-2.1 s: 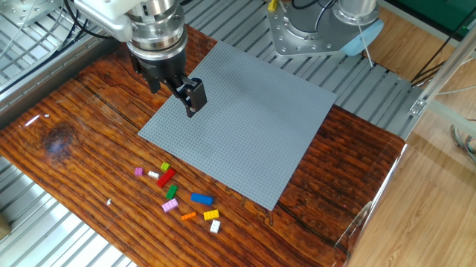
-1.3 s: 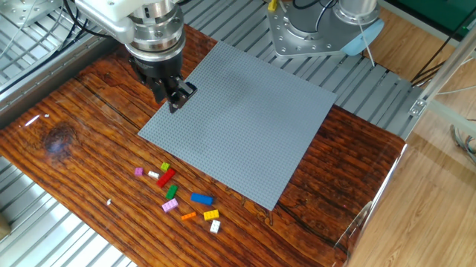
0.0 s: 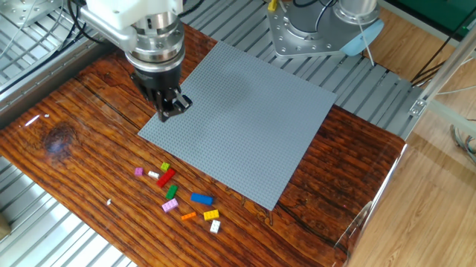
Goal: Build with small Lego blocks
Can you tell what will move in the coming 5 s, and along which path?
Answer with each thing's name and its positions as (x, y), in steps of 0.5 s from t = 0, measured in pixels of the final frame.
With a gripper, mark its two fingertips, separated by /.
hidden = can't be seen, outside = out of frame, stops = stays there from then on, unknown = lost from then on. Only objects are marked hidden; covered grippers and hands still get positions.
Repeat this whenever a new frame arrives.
gripper: (166, 118)/(165, 117) (172, 130)/(172, 130) (181, 140)/(181, 139) (188, 144)/(188, 144) (192, 138)/(192, 137) (195, 131)/(195, 131) (196, 134)/(185, 127) (179, 164)/(158, 150) (165, 174)/(148, 162) (163, 174)/(151, 165) (166, 182)/(154, 171)

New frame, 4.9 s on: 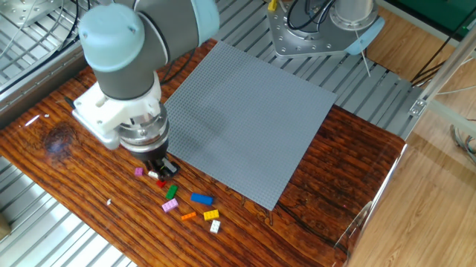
gripper: (166, 180)/(153, 169) (167, 185)/(156, 174) (172, 183)/(161, 173) (171, 182)/(159, 172) (171, 186)/(160, 177) (173, 187)/(162, 178) (171, 183)/(161, 175) stops

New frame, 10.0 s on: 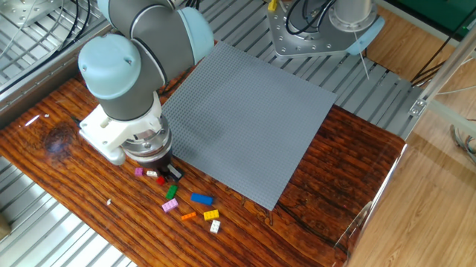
red Lego brick: (165, 176) (178, 159) (191, 148) (193, 148) (190, 151) (193, 154) stops
gripper: (167, 177)/(166, 177) (176, 166)/(175, 165) (190, 152)/(189, 151) (195, 149)/(195, 148) (190, 153)/(190, 153) (193, 156)/(193, 156) stops

